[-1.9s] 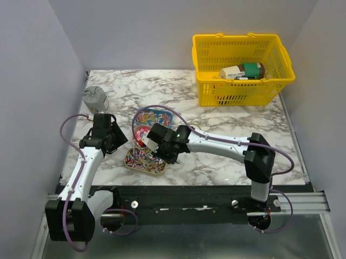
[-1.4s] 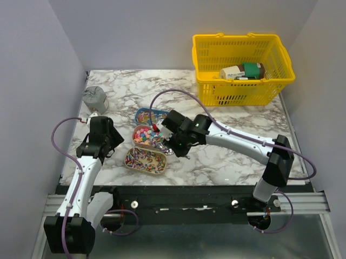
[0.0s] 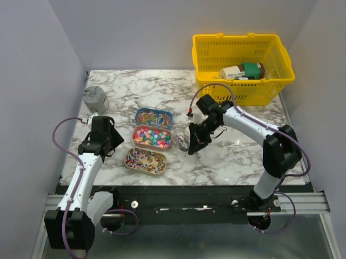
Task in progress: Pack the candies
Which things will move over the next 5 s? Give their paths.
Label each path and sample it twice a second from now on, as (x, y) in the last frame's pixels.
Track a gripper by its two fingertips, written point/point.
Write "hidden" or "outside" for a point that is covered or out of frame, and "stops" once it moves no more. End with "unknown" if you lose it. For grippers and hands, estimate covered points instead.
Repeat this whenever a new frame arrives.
metal scoop: (186, 145) (185, 145) (184, 143) (183, 141) (184, 139) (183, 134) (178, 133) (169, 137) (165, 140) (168, 140) (167, 137)
robot's left gripper: (112, 145)/(120, 139) (111, 145)/(120, 139) (111, 145)/(119, 139) (111, 147)/(119, 141) (110, 148)/(119, 142) (110, 148)/(119, 142) (110, 142)/(125, 134) (123, 120)/(138, 116) (145, 127)/(158, 127) (144, 134)/(156, 134) (136, 126)/(151, 124)
robot's right gripper: (190, 153)/(190, 153) (187, 153)/(188, 154) (188, 151)/(189, 151) (186, 146)/(186, 147) (188, 149)/(188, 150) (185, 141)/(186, 142) (178, 140)/(178, 140) (178, 149)/(179, 148) (175, 148)/(175, 147) (175, 144)/(175, 143) (176, 138)/(176, 138)

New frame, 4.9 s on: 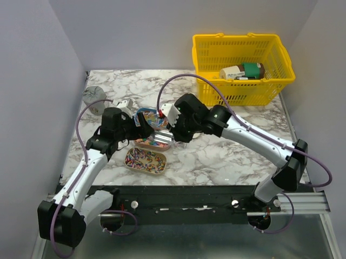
metal scoop: (167, 137) (168, 137) (168, 136) (165, 138) (163, 139) (160, 138) (156, 136) (153, 135) (152, 134) (153, 133) (156, 133)
robot's left gripper: (139, 130)/(153, 129) (122, 128)/(135, 122) (123, 141)/(134, 136) (126, 139)/(133, 136) (133, 139)/(135, 138) (134, 139)/(135, 138) (135, 139)/(135, 138) (135, 139)/(136, 139) (134, 136)/(137, 135) (131, 134)/(135, 132) (128, 133)/(133, 131)
robot's right gripper: (176, 139)/(176, 138) (174, 133)/(175, 132) (177, 133)/(178, 132) (174, 138)/(175, 137) (173, 137)/(173, 136) (169, 137)/(169, 136) (164, 137)/(164, 136) (158, 139)/(158, 138) (161, 139)/(161, 138) (165, 138)/(166, 137) (167, 137)/(168, 136)

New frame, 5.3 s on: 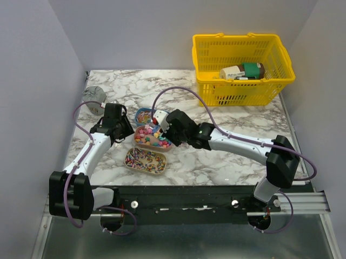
metal scoop: (158, 133) (159, 131) (184, 138) (195, 144) (195, 144) (196, 144) (192, 142) (176, 135) (166, 130) (165, 132) (167, 139)
robot's left gripper: (128, 133)/(133, 130) (128, 133)/(133, 131) (128, 133)/(133, 131) (128, 133)/(133, 131) (128, 133)/(133, 131) (128, 133)/(133, 131) (128, 134)/(135, 130) (140, 128)/(152, 125) (146, 127)/(157, 126) (143, 130)/(154, 128) (125, 129)/(136, 124)
robot's right gripper: (168, 137)/(169, 137) (171, 138)/(171, 137) (191, 143)/(192, 143) (204, 150)/(205, 149) (205, 148)/(205, 148) (206, 149)/(207, 149) (204, 147)/(205, 146) (182, 139)/(183, 138) (172, 132)/(172, 132) (170, 132)/(171, 132) (172, 139)/(173, 138)

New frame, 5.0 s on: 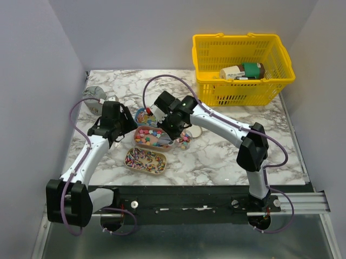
metal scoop: (167, 139) (163, 138) (158, 138) (154, 137) (151, 137) (150, 135) (156, 137) (170, 134) (189, 139) (196, 141) (194, 140)
robot's left gripper: (125, 129)/(136, 124) (127, 140)/(133, 137) (133, 141)/(136, 140) (134, 141)/(135, 140) (133, 140)/(136, 138) (131, 137)/(135, 135) (126, 133)/(131, 130) stops
robot's right gripper: (172, 139)/(173, 138) (170, 138)/(170, 137) (164, 138)/(164, 137) (158, 138)/(158, 137) (159, 141)/(159, 140) (160, 139)/(161, 138) (165, 140)/(166, 140) (181, 140)/(181, 139) (201, 147)/(202, 146) (206, 147)/(206, 147) (203, 146)/(204, 146)

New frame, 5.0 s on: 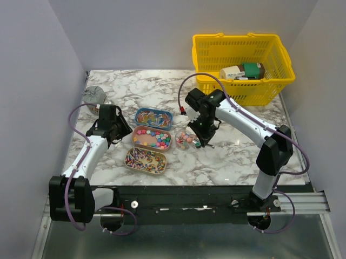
metal scoop: (194, 140) (194, 140) (192, 138) (189, 136) (180, 132) (169, 129) (170, 125) (173, 133) (173, 134) (173, 134) (174, 128)
robot's left gripper: (126, 132)/(131, 129) (126, 132)/(131, 129) (127, 133)/(132, 130) (127, 133)/(133, 129) (133, 127)/(143, 123) (150, 126)/(158, 125) (146, 126)/(156, 124) (148, 123)/(157, 121) (163, 129)/(166, 129) (168, 127)/(168, 127) (169, 123)/(169, 123)
robot's right gripper: (203, 146)/(204, 145) (201, 145)/(202, 144) (202, 147)/(203, 147) (204, 141)/(204, 140) (192, 136)/(192, 135) (181, 136)/(182, 136) (183, 134)/(184, 133) (185, 140)/(186, 139) (183, 142)/(183, 141) (184, 139)/(184, 138) (187, 146)/(193, 135)

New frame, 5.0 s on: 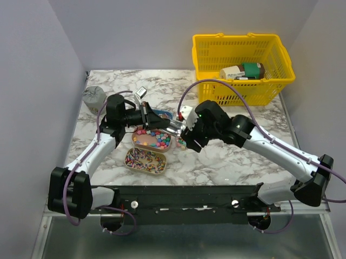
metal scoop: (174, 128) (174, 130) (173, 130) (171, 127) (167, 119) (167, 121) (167, 123) (165, 122) (166, 122) stops
blue tray of candies: (154, 118) (154, 118) (154, 118) (154, 118) (154, 118) (154, 118) (154, 119) (153, 119) (157, 121) (165, 123) (167, 124)
robot's left gripper: (169, 123)/(169, 123) (170, 126)/(170, 126) (170, 127)/(170, 127) (169, 128)/(170, 127) (148, 116)/(157, 110) (124, 122)/(136, 115) (126, 121)/(132, 117) (127, 120)/(133, 117) (131, 116)/(138, 113) (139, 120)/(145, 118) (139, 120)/(146, 118)
robot's right gripper: (187, 146)/(193, 135) (189, 139)/(191, 134) (189, 140)/(190, 139) (188, 137)/(189, 136) (185, 125)/(186, 124) (182, 125)/(182, 124) (182, 124)/(182, 123) (182, 121)/(183, 120) (189, 124)/(189, 122) (188, 123)/(188, 122) (184, 123)/(184, 121)

